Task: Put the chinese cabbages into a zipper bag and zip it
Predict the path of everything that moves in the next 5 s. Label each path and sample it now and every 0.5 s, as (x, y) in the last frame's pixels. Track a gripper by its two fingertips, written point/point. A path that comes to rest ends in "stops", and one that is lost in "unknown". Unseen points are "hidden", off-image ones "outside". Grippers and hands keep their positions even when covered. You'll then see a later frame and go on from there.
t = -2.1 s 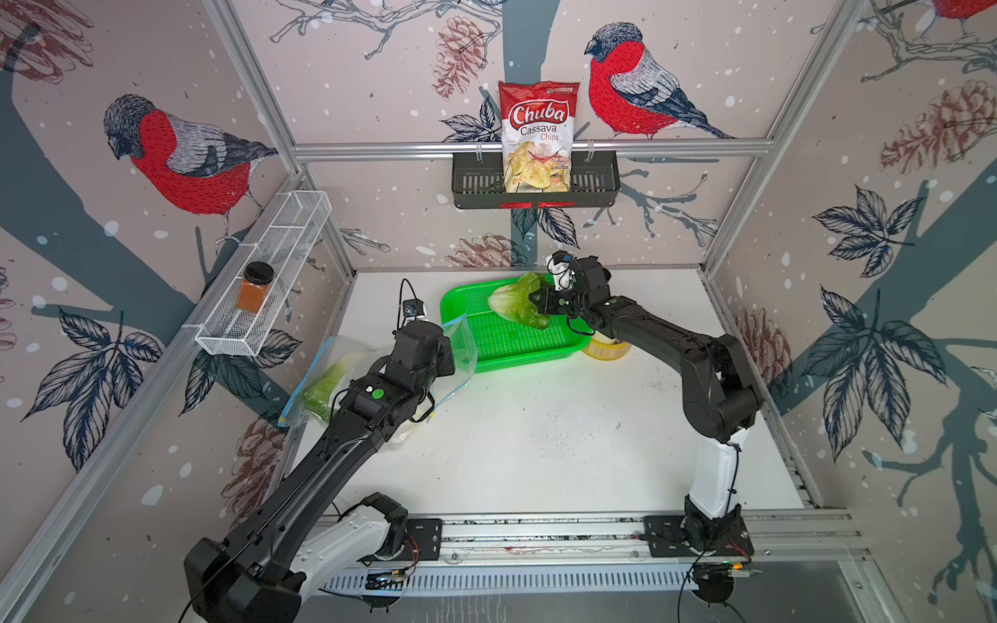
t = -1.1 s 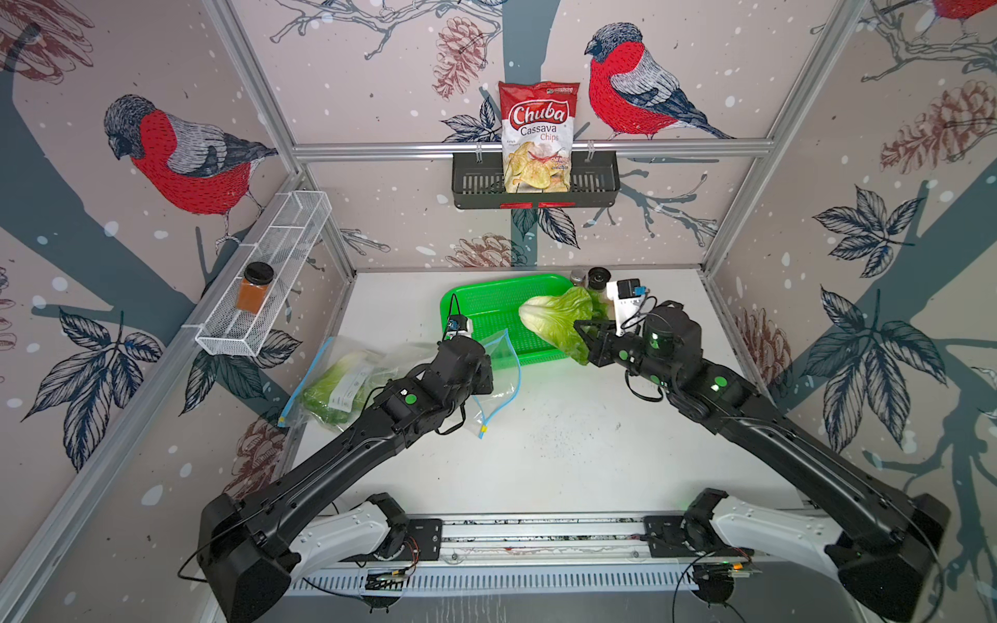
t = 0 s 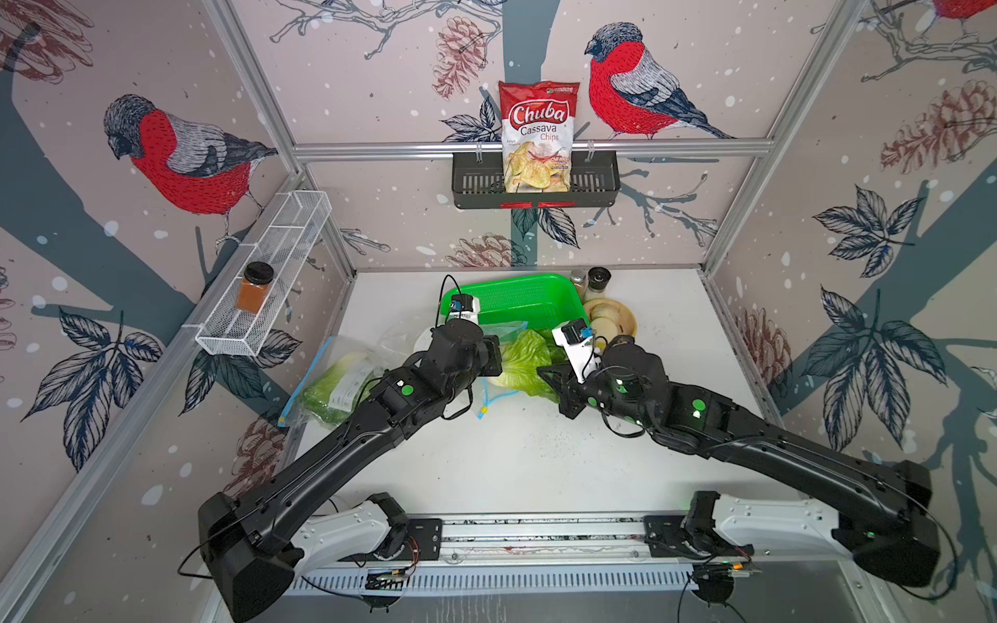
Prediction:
chinese cabbage: (520, 363) (513, 355) (506, 354) (501, 358) (499, 361) (499, 364) stops
robot's right gripper: (539, 370)/(540, 369) (527, 360)/(528, 360) (510, 355)/(511, 354) (501, 361)/(502, 360) (503, 364)/(508, 360) (506, 368)/(518, 355) (546, 376)/(559, 375) (527, 387)/(535, 388) (525, 391)/(533, 392) (525, 390)/(532, 391) (517, 384)/(520, 385)

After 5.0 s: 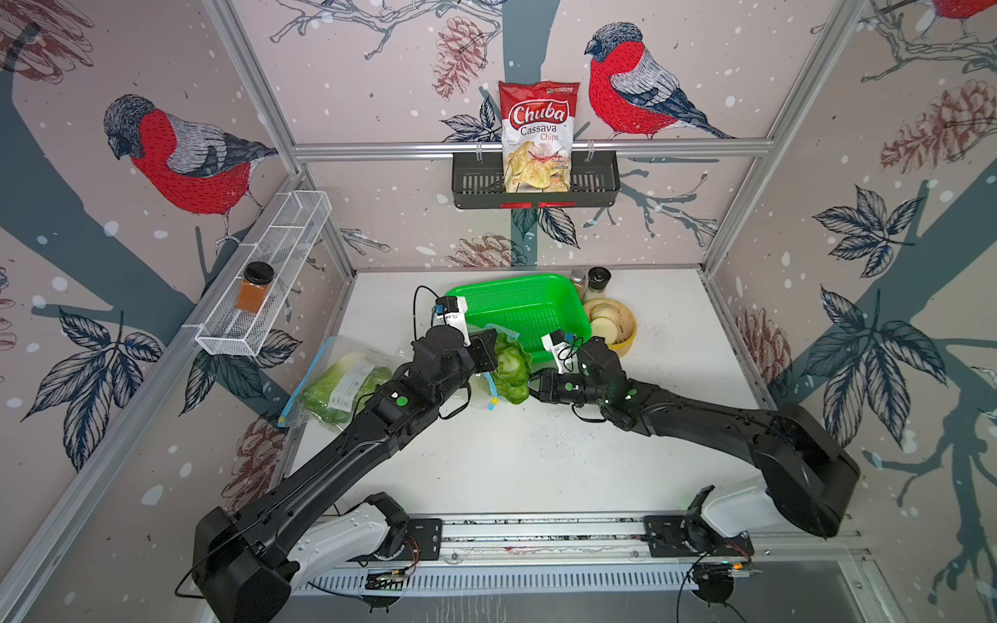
chinese cabbage: (502, 369) (495, 360) (497, 364) (506, 374) (517, 385) (521, 386) (527, 385) (531, 388) (521, 397) stops
clear zipper bag with blue seal: (461, 364) (470, 363) (489, 365) (504, 367) (517, 369) (519, 369) (522, 368) (525, 369) (519, 378) stops
robot's left gripper: (494, 332)/(495, 332) (484, 327)/(485, 327) (485, 324)/(486, 324) (498, 330)/(499, 330) (499, 325)/(511, 327) (472, 315)/(495, 319) (478, 312)/(501, 316) (498, 315)/(499, 315) (491, 331)/(492, 332) (483, 339)/(484, 339) (490, 334)/(490, 334)
robot's right gripper: (517, 384)/(519, 384) (517, 367)/(517, 367) (512, 360)/(513, 360) (525, 352)/(526, 352) (525, 347)/(526, 347) (532, 330)/(532, 330) (530, 341)/(530, 340) (527, 351)/(528, 350) (523, 349)/(525, 348) (492, 361)/(504, 348) (506, 411)/(532, 386)

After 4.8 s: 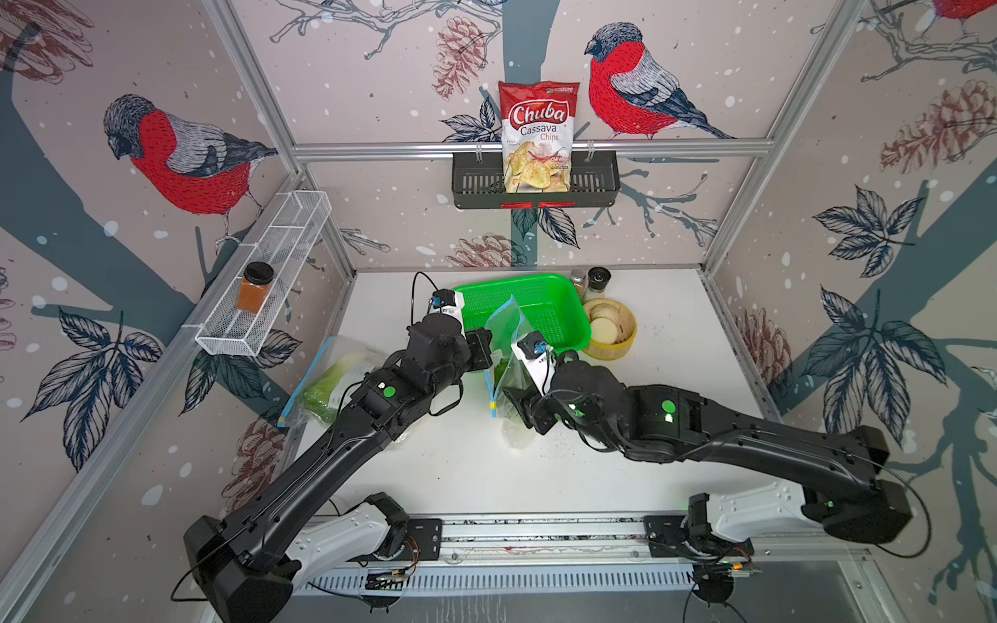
chinese cabbage: (517, 403) (517, 402) (517, 400) (517, 404) (521, 412) (532, 417) (539, 406) (544, 407) (536, 409) (523, 411) (520, 412)
clear zipper bag with blue seal: (516, 375) (519, 372) (519, 371) (518, 372) (517, 380) (523, 391) (534, 391) (535, 394) (526, 396) (515, 397) (512, 397)
robot's left gripper: (489, 334)/(490, 334) (490, 332)/(491, 332) (490, 332)/(491, 332) (490, 330)/(491, 330) (472, 319)/(489, 317) (469, 309)/(493, 327) (521, 322)/(532, 351) (545, 337)/(548, 356) (552, 348)/(552, 351) stops
robot's right gripper: (504, 391)/(528, 369) (502, 431)/(530, 404) (497, 405)/(519, 390) (509, 391)/(510, 391) (522, 379)/(522, 378) (537, 358)/(538, 357) (546, 356)/(546, 356) (549, 361)/(550, 360) (553, 360)/(553, 359) (552, 363)/(556, 352) (542, 360)/(546, 350)

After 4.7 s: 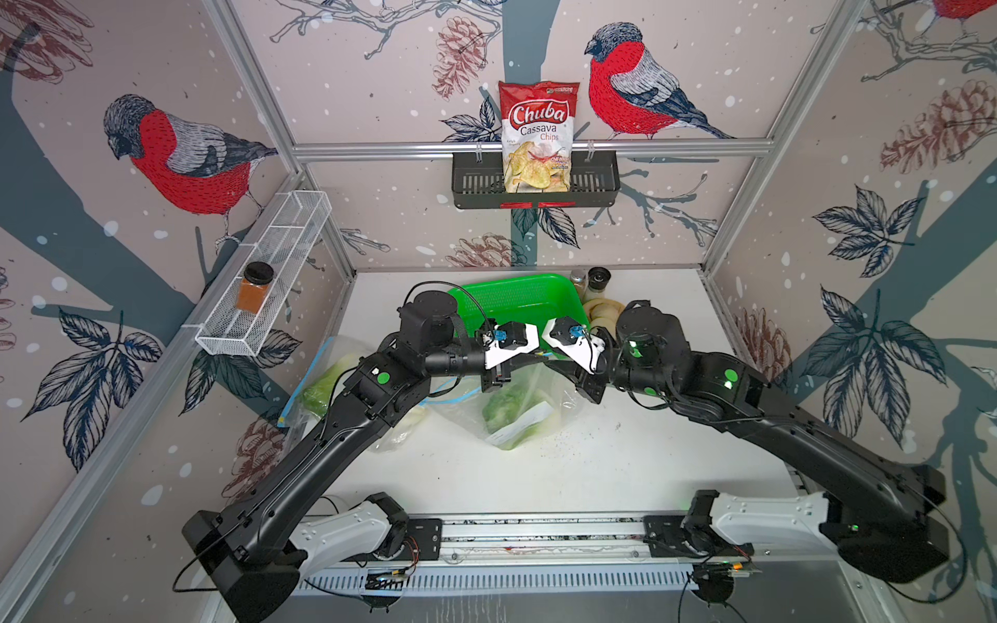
chinese cabbage: (517, 411) (522, 413) (528, 413) (532, 405) (534, 398) (540, 390) (559, 386) (575, 386) (567, 388) (559, 384) (556, 388)
clear zipper bag with blue seal: (509, 397) (514, 397) (519, 396) (526, 390) (530, 384) (538, 376) (560, 370) (575, 370) (564, 369) (551, 356) (543, 350)
robot's left gripper: (546, 353)/(546, 356) (543, 351)/(544, 354) (542, 348)/(543, 351) (538, 340)/(539, 343) (528, 334)/(529, 337) (515, 333)/(516, 336) (511, 340)/(513, 342) (509, 348)/(510, 350) (498, 353)/(500, 355) (481, 339)/(483, 340) (487, 355)/(489, 356)
robot's right gripper: (545, 364)/(551, 350) (545, 356)/(547, 353) (548, 353)/(549, 353) (549, 345)/(550, 345) (555, 341)/(555, 340) (579, 322)/(580, 322) (618, 311)/(619, 311) (640, 316)/(641, 316) (621, 317)/(621, 317) (585, 300)/(586, 301) (585, 292)/(602, 295)

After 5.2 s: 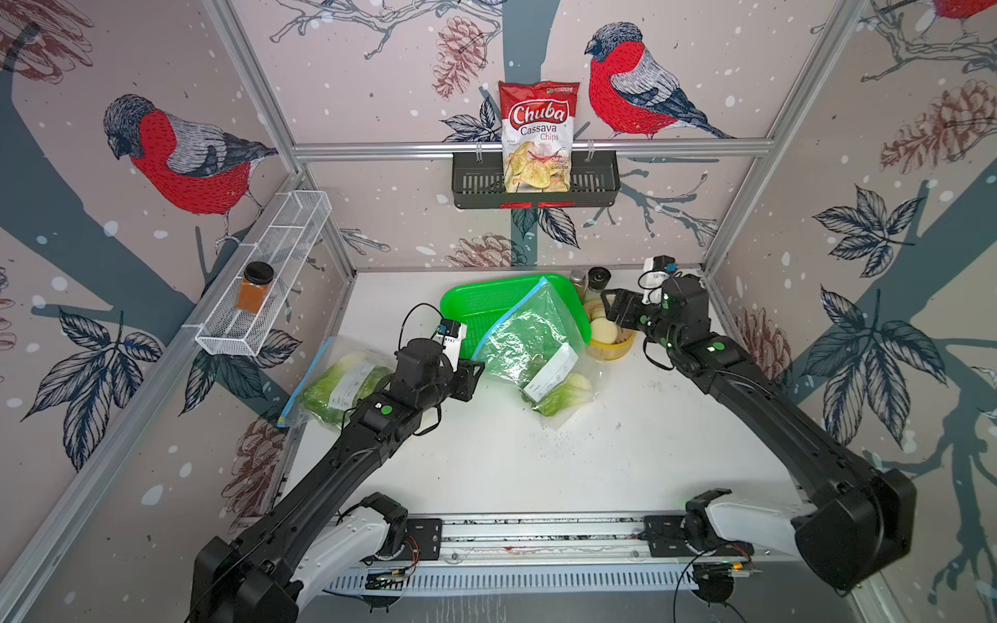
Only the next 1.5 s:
robot's left gripper: (470, 361)/(483, 365) (367, 349)/(407, 333) (365, 371)/(403, 358) (371, 356)/(409, 346)
robot's right gripper: (603, 293)/(628, 299) (703, 335)/(738, 361) (679, 346)/(715, 365) (668, 347)/(707, 359)

